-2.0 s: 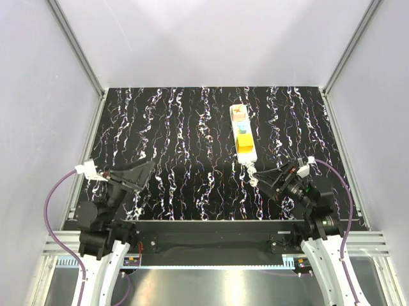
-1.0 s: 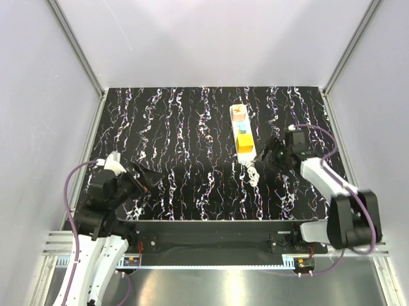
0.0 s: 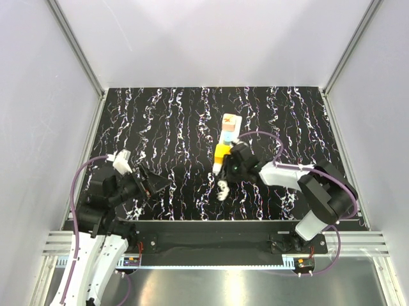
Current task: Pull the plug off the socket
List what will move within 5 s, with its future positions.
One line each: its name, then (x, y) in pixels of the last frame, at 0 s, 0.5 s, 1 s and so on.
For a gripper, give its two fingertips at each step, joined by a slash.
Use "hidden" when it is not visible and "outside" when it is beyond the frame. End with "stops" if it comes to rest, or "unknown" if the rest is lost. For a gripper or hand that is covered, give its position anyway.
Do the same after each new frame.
white power strip: (227, 144) (224, 147) (224, 148) (224, 148) (224, 148) (224, 148) (224, 148) (224, 148) (222, 147) (219, 145) (218, 144)
yellow cube plug: (222, 153) (219, 156) (218, 157) (218, 157) (218, 157) (218, 157) (218, 158) (218, 158) (217, 157) (214, 155) (213, 154)
pink patterned cube plug: (229, 122) (226, 124) (225, 124) (225, 124) (225, 124) (225, 124) (225, 124) (225, 124) (224, 123) (221, 122) (219, 121)
robot's left gripper: (158, 186)/(170, 180) (162, 176)/(175, 171) (197, 163)/(215, 164) (212, 153)/(231, 156) (211, 154)/(230, 157) (209, 152)/(229, 157) (211, 156)/(228, 160) (211, 157)/(225, 160) (210, 157)/(224, 160) (207, 155)/(221, 158) (207, 154)/(221, 156)
robot's right gripper: (218, 177)/(225, 178) (216, 170)/(232, 171) (244, 149)/(258, 156) (242, 147)/(249, 157) (242, 148)/(249, 156) (235, 149)/(238, 153) (230, 153)/(231, 154) (227, 157)/(227, 158) (225, 159)/(225, 159) (222, 157)/(222, 157) (224, 156)/(227, 158)

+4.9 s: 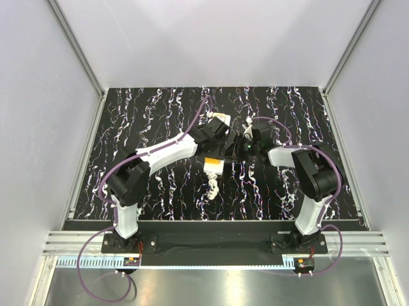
white power strip: (217, 144) (219, 145) (221, 149) (222, 150) (222, 151) (222, 151) (222, 151) (221, 151) stops
yellow cube plug: (213, 154) (214, 154) (215, 158) (215, 159) (216, 160) (219, 156) (208, 148) (163, 155) (150, 158) (148, 157) (146, 157)
robot's left gripper: (207, 154)/(220, 156) (207, 153)/(221, 155) (207, 159)/(221, 160) (209, 159)/(222, 160) (208, 160)/(222, 160) (214, 154)/(228, 154) (196, 150)/(209, 149) (149, 159)/(160, 153) (144, 163)/(153, 154) (143, 163)/(150, 153) (137, 165)/(149, 151)
robot's right gripper: (222, 155)/(224, 156) (231, 157)/(236, 161) (228, 154)/(232, 159) (225, 156)/(227, 159) (225, 157)/(227, 160) (225, 158)/(228, 161) (226, 159)/(228, 161) (225, 159)/(227, 161) stops

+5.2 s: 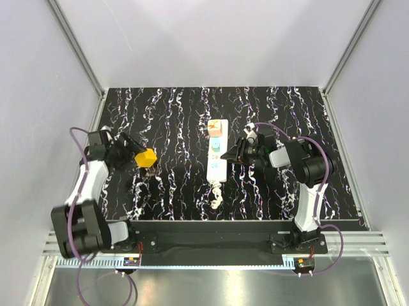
robot's left gripper: (132, 163)/(145, 149) (140, 163)/(154, 153) (178, 178)/(195, 174) (149, 151)/(162, 145) (143, 155)/(153, 150) (144, 156)/(150, 152) (141, 168)/(148, 162) (153, 159)/(167, 154) (188, 154)/(203, 153) (208, 146)/(224, 147) (211, 148)/(219, 149)

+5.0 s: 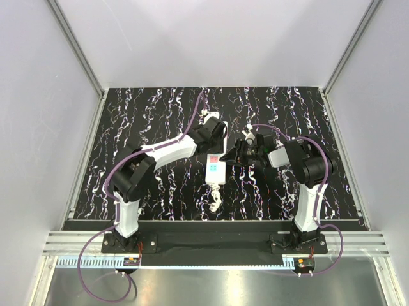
small teal plug: hidden hidden hidden hidden (213, 137) (167, 164) (154, 172) (155, 172) (157, 169) (157, 173) (155, 172)
robot's left gripper: (211, 148)/(220, 149) (213, 148)/(218, 148) (211, 149)/(217, 149) (213, 143)/(219, 143) (209, 140)/(215, 139) (165, 165)/(170, 163) (150, 175)/(154, 171) (153, 174)/(156, 170) (154, 169)/(157, 165) (151, 177)/(158, 166) (148, 172)/(158, 161)

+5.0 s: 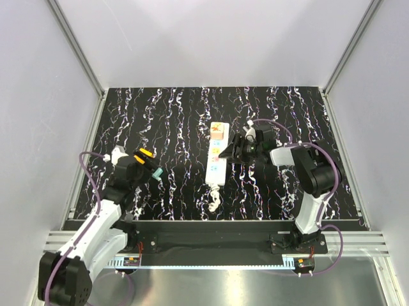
robot's left gripper: (148, 172)/(158, 160) (166, 169)/(179, 162) (185, 140)/(201, 136) (201, 136)/(218, 135) (206, 132)/(225, 132) (210, 131)/(225, 131) stops
robot's right gripper: (220, 156)/(228, 160) (231, 154)/(241, 156) (223, 161)/(223, 161) (220, 162)/(220, 162) (219, 162)/(219, 162) (218, 162)/(218, 162) (219, 161)/(219, 161) (234, 144)/(235, 144) (230, 135)/(230, 135) stops

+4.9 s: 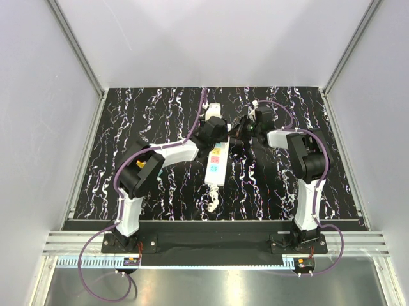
robot's left gripper: (212, 131)/(224, 132) (212, 132)/(224, 132) (211, 131)/(223, 132) (210, 131)/(223, 131) (210, 130)/(222, 131) (209, 130)/(221, 130) (208, 129)/(220, 129) (207, 127)/(219, 126) (208, 125)/(220, 124) (209, 105)/(222, 104) (198, 106)/(211, 105)
robot's right gripper: (227, 135)/(227, 135) (226, 135)/(226, 135) (224, 134)/(224, 134) (224, 134)/(224, 134) (223, 134)/(223, 134) (221, 134)/(221, 134) (221, 133)/(221, 133) (220, 131)/(220, 131) stops

